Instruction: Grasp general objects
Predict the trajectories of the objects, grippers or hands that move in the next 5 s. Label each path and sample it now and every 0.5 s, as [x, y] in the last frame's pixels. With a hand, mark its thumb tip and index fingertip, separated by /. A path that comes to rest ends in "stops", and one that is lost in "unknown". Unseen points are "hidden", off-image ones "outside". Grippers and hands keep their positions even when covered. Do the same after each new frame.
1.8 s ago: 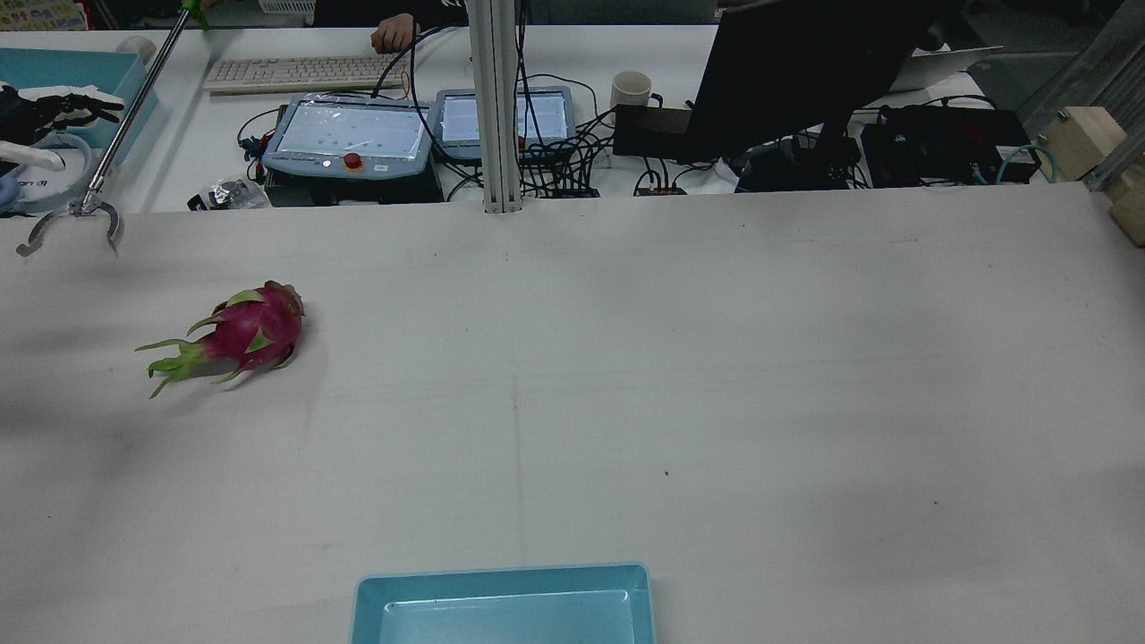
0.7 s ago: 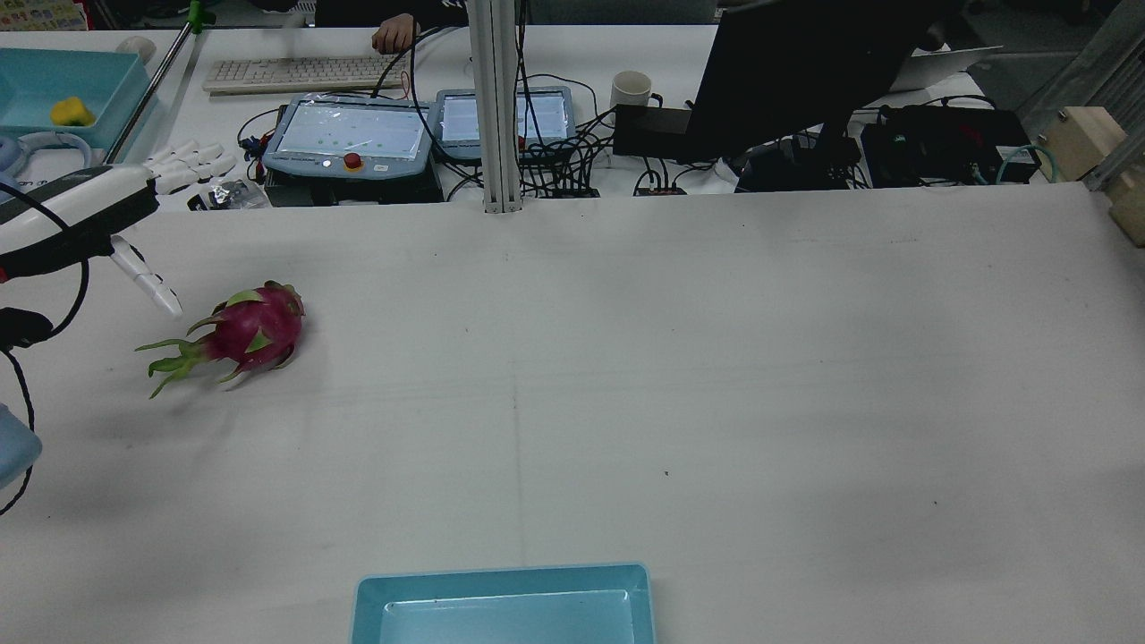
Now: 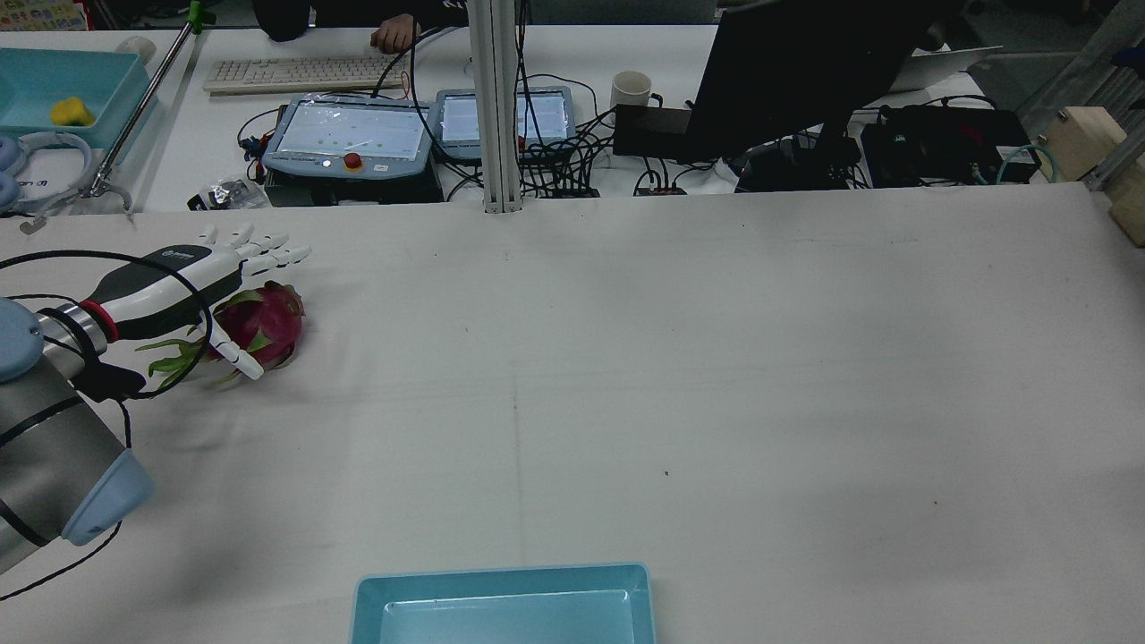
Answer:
pink dragon fruit: [247, 331] [247, 331] [247, 331] [247, 339] [259, 352] [269, 345] [278, 336] [290, 331] [296, 333] stops
left white five-fingered robot hand: [259, 374]/[309, 250] [239, 383]/[276, 266] [231, 385]/[269, 267] [232, 386]/[250, 295] [234, 382]/[235, 316] [251, 357]/[236, 311] [239, 329]/[242, 303] [254, 363]/[253, 286] [259, 368]/[296, 257] [272, 381]/[327, 257] [286, 394]/[341, 267]

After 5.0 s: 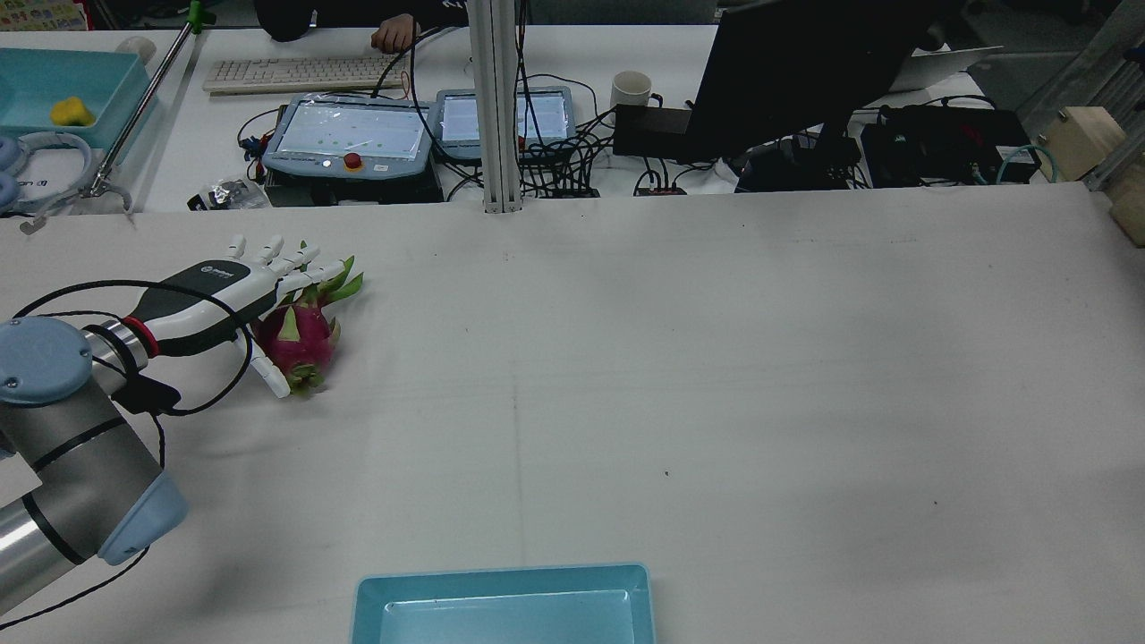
left white five-fingered robot hand: [286, 394]/[342, 267] [288, 395]/[349, 267] [291, 395]/[357, 263] [283, 399]/[356, 270] [264, 408]/[345, 279] [252, 414]/[338, 284] [254, 417]/[340, 287] [267, 424]/[340, 302] [280, 422]/[330, 325] [289, 410]/[325, 331] [307, 408]/[347, 324]

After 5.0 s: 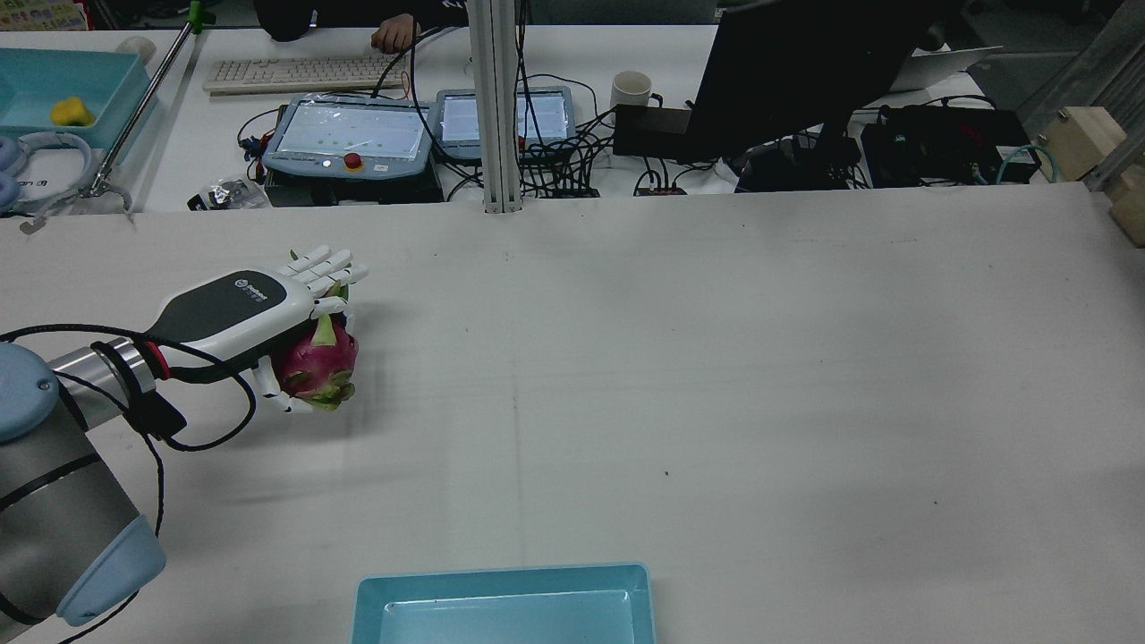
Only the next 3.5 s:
pink dragon fruit: [315, 351] [367, 384] [413, 425] [421, 493] [427, 563] [434, 617] [443, 627] [453, 638]
left white five-fingered robot hand: [309, 408]/[351, 324] [353, 444]/[406, 364] [392, 484]/[459, 411] [381, 542]/[472, 487] [368, 601]/[484, 566] [362, 642]/[497, 625] [376, 642]/[514, 634] [391, 642]/[532, 642]

